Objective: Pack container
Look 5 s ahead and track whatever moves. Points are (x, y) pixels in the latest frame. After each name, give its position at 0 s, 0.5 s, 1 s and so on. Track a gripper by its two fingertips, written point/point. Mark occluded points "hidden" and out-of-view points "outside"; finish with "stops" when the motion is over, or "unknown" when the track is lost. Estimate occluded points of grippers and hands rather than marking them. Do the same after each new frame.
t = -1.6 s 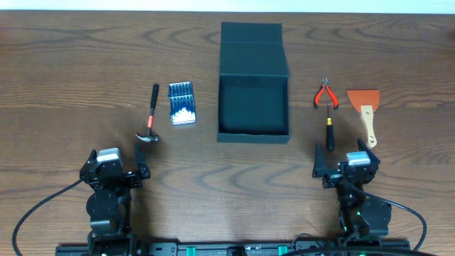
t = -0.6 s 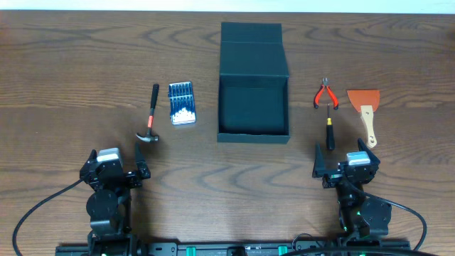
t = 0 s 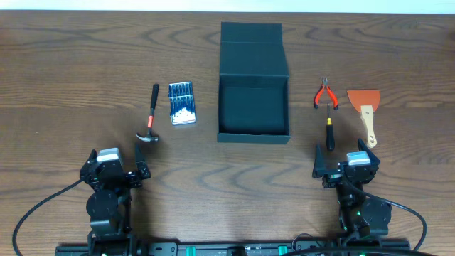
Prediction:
right gripper: (318, 144)/(360, 139) (318, 144)/(360, 139) (318, 144)/(360, 139) (318, 144)/(360, 139) (318, 144)/(360, 139) (318, 144)/(360, 139) (318, 144)/(360, 139) (318, 144)/(360, 139) (320, 137)/(362, 134) (328, 108)/(372, 107) (325, 90)/(371, 88)

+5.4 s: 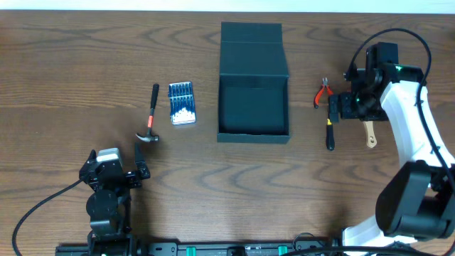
black and yellow screwdriver: (330, 129) (330, 129) (330, 129) (330, 129) (330, 129) (330, 129) (329, 128) (331, 124) (329, 104) (299, 78) (262, 87)
right gripper: (332, 102)/(377, 100) (325, 117)/(365, 116) (323, 122)/(358, 120) (321, 126)/(351, 124) (319, 130)/(344, 129) (323, 131)/(339, 130) (326, 131)/(333, 131) (328, 127)/(335, 126) (327, 108)/(334, 106) (298, 84)/(305, 81) (261, 93)/(268, 89)

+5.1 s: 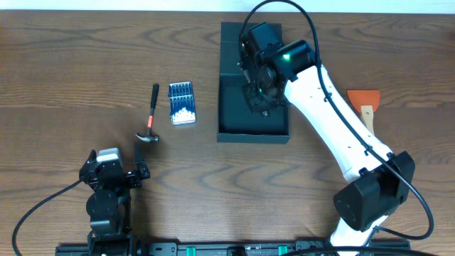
black and yellow screwdriver: (255, 90) (260, 99) (265, 108) (272, 110) (274, 112) (281, 112) stops
right gripper: (253, 96)/(260, 92) (258, 103)/(265, 101) (263, 112)/(270, 110) (269, 115)/(276, 113) (271, 115)/(278, 114) (269, 116)/(284, 113) (266, 92)/(283, 89) (338, 74)/(355, 75) (325, 88)/(342, 90) (317, 94)/(332, 98) (316, 90)/(331, 94)

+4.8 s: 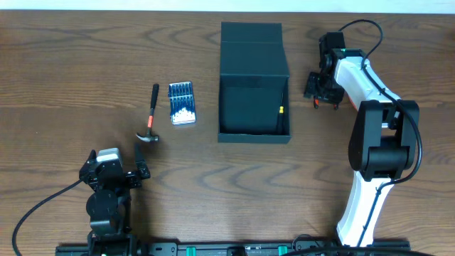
red-handled pliers: (326, 95) (326, 95) (326, 95) (326, 95) (325, 94) (327, 91) (340, 57) (305, 65) (275, 77) (266, 85) (261, 95)
right gripper: (315, 91)/(331, 95) (317, 87)/(332, 92) (318, 87)/(331, 92) (321, 87)/(328, 92) (321, 87)/(328, 91) (323, 85)/(330, 88) (336, 50)/(344, 53) (299, 59)/(307, 60) (268, 73)/(276, 72) (258, 82)/(267, 80) (253, 92)/(261, 90)

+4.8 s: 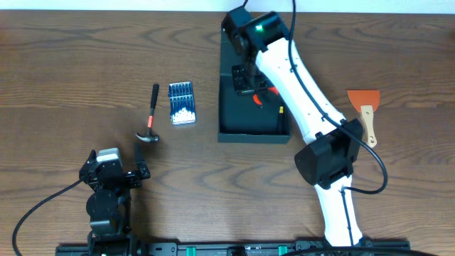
red-handled pliers: (261, 90) (261, 102) (262, 109) (262, 113) stops
right gripper: (252, 87)/(261, 85) (253, 100)/(261, 97) (254, 106)/(262, 103) (254, 108)/(262, 105) (257, 89)/(271, 87) (310, 61)/(330, 61) (360, 55)/(390, 56) (386, 61)/(423, 63) (394, 62)/(434, 64) (395, 70)/(436, 73) (371, 102)/(408, 106)

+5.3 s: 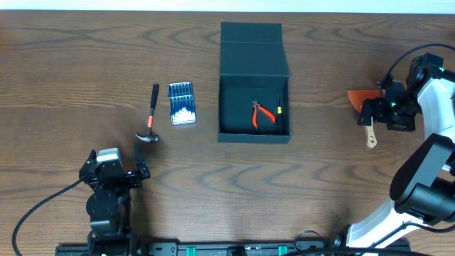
orange scraper with wooden handle: (365, 115) (365, 115) (365, 115) (365, 115) (365, 115) (365, 115) (366, 115) (368, 114) (357, 110) (332, 63) (279, 47)
right gripper: (360, 119)/(396, 123) (368, 117)/(403, 120) (359, 121)/(391, 123) (355, 123)/(385, 124) (356, 122)/(384, 122) (357, 121)/(383, 121) (360, 120)/(379, 120) (364, 119)/(376, 119) (354, 115)/(362, 115) (331, 71)/(340, 69) (281, 56)/(289, 52)

